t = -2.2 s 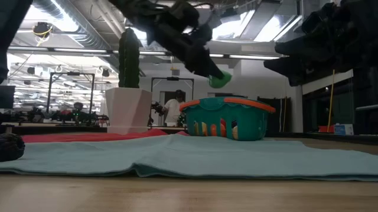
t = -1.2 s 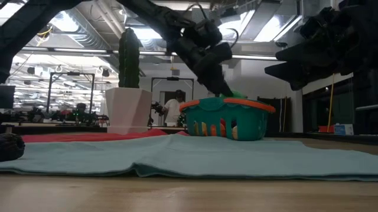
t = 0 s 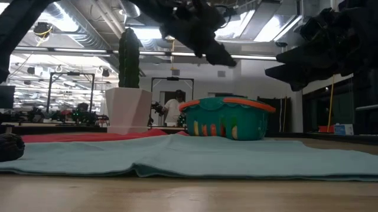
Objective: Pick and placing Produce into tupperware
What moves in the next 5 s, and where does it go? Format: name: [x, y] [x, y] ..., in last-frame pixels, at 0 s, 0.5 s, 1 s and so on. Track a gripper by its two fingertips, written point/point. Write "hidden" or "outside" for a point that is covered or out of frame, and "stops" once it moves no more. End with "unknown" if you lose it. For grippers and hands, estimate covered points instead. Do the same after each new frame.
robot's left gripper: [235, 65]/[229, 58] [207, 64]/[196, 54] [159, 55]/[151, 48] [108, 53]/[92, 43] [69, 40]/[35, 21] [34, 30]/outside outside outside outside [33, 98]/outside [30, 115]/outside
robot's right gripper: [276, 59]/[265, 72] [276, 55]/[264, 66] [266, 35]/[255, 49] [241, 14]/[234, 33] [226, 22]/[221, 40] outside/[229, 20] outside/[247, 5] outside/[245, 23] outside/[244, 25] stops

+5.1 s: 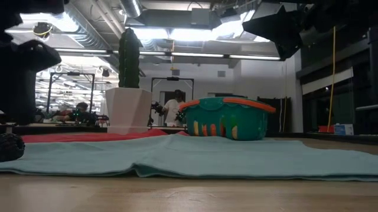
dark purple toy grapes: [8, 147] [8, 147] [8, 147] [9, 147] [11, 146] [9, 146] [9, 147] [9, 147] [10, 147] [12, 147] [25, 147]
robot's left gripper: [28, 122]/outside [26, 136]/outside [31, 142]/outside [25, 145]/outside [25, 153]/outside [16, 155]/outside [20, 144]/outside [26, 144]/outside [22, 145]/outside [20, 146]/outside [24, 142]/[17, 143]

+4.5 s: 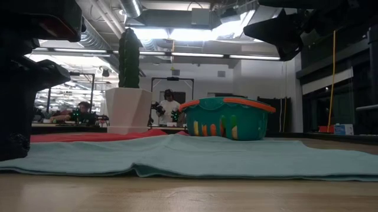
dark purple toy grapes: [11, 147] [25, 147] [18, 148] [10, 148] [5, 148] stops
robot's left gripper: [20, 146]/outside [24, 142]/[17, 143] [15, 147]/[7, 148] [3, 151]/outside [6, 154]/outside [16, 117]/outside [16, 117]/outside [45, 112]/outside [37, 118]/outside [39, 131]/outside [29, 147]/outside
robot's right gripper: [260, 1]/[245, 31] [260, 2]/[245, 31] [260, 5]/[246, 33] [261, 5]/[246, 34] [260, 10]/[246, 38] [259, 23]/[244, 48] stops

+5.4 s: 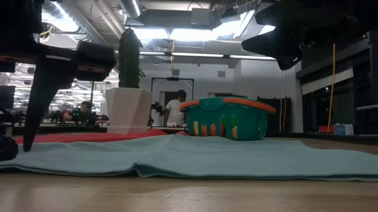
dark purple toy grapes: [4, 148] [4, 148] [4, 148] [3, 148] [2, 148] [1, 148] [3, 144] [9, 130] [23, 100] [32, 81] hidden
robot's left gripper: [24, 149]/outside [26, 149]/outside [23, 152]/outside [22, 153]/outside [13, 159]/outside [11, 164]/outside [14, 161]/outside [14, 145]/outside [30, 131]/[0, 131] [63, 69]/[40, 66] [108, 25]/[95, 20]
robot's right gripper: [257, 21]/[243, 46] [257, 22]/[243, 46] [257, 22]/[243, 47] [258, 24]/[244, 48] [258, 24]/[244, 48] [258, 26]/[244, 49] [258, 26]/[244, 49] [259, 28]/[244, 50] [259, 28]/[244, 51] [258, 27]/[244, 50] [258, 10]/[241, 32]

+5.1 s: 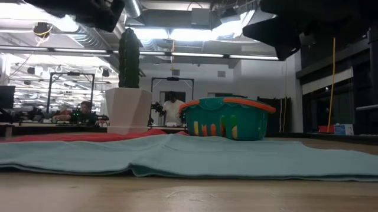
dark purple toy grapes: hidden hidden [144, 44] [167, 60] [192, 69] [201, 74] [202, 74] [202, 75] [207, 79] [211, 88] [210, 98]
robot's left gripper: [111, 22]/[99, 16] [121, 26]/[111, 21] [152, 45]/[150, 43] [171, 65]/[171, 63] [198, 71]/[198, 69] [207, 75]/[207, 74] [208, 74]/[208, 74] [206, 76]/[205, 76] [208, 79]/[208, 79] [215, 90]/[214, 89] [216, 101]/[216, 101]
robot's right gripper: [260, 8]/[243, 32] [264, 6]/[246, 29] [241, 36]/[246, 46] [244, 45]/[254, 51] [231, 59]/[243, 63] [237, 74]/[246, 78] [242, 81]/[249, 85] [240, 79]/[246, 83] [239, 77]/[245, 81] [241, 81]/[247, 84] [241, 81]/[247, 84]

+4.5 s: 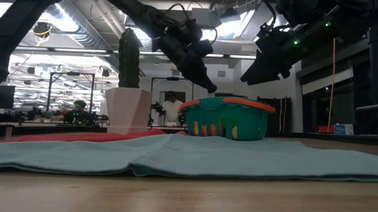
dark purple toy grapes: [211, 88] [210, 98] [210, 108] hidden hidden hidden hidden hidden hidden hidden hidden
robot's left gripper: [215, 90]/[214, 89] [216, 101]/[216, 101] [217, 108]/[216, 108] [218, 108]/[217, 108] [215, 74]/[214, 71] [179, 42]/[174, 35] [123, 26]/[114, 17] [101, 32]/[90, 22] [101, 47]/[89, 39] [103, 58]/[92, 51] [104, 63]/[95, 57]
robot's right gripper: [241, 81]/[247, 84] [241, 81]/[247, 84] [241, 81]/[247, 84] [242, 81]/[247, 84] [240, 78]/[245, 81] [259, 33]/[257, 43] [285, 25]/[274, 38] [318, 3]/[298, 18] [327, 17]/[307, 29] [319, 34]/[305, 43] [314, 33]/[302, 40]

